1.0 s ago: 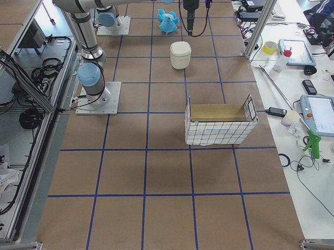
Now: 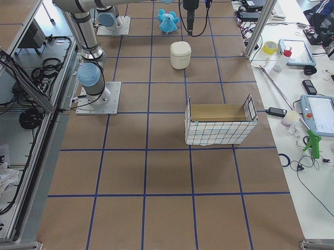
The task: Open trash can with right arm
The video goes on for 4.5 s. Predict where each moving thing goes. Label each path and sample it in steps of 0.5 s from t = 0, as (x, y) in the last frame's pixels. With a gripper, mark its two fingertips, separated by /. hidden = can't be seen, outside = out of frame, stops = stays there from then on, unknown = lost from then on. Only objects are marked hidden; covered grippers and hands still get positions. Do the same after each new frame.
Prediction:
cream trash can lid: (181, 47) (181, 47) (181, 47) (181, 47) (181, 47) (181, 44) (181, 39) stops
black gripper: (190, 35)/(190, 34) (190, 35)/(190, 34) (188, 37)/(188, 36) (183, 43)/(183, 42) (178, 49)/(178, 48) (177, 46)/(177, 45) (180, 38)/(180, 37) (182, 37)/(182, 36) (184, 37)/(184, 36) (185, 37)/(185, 36)

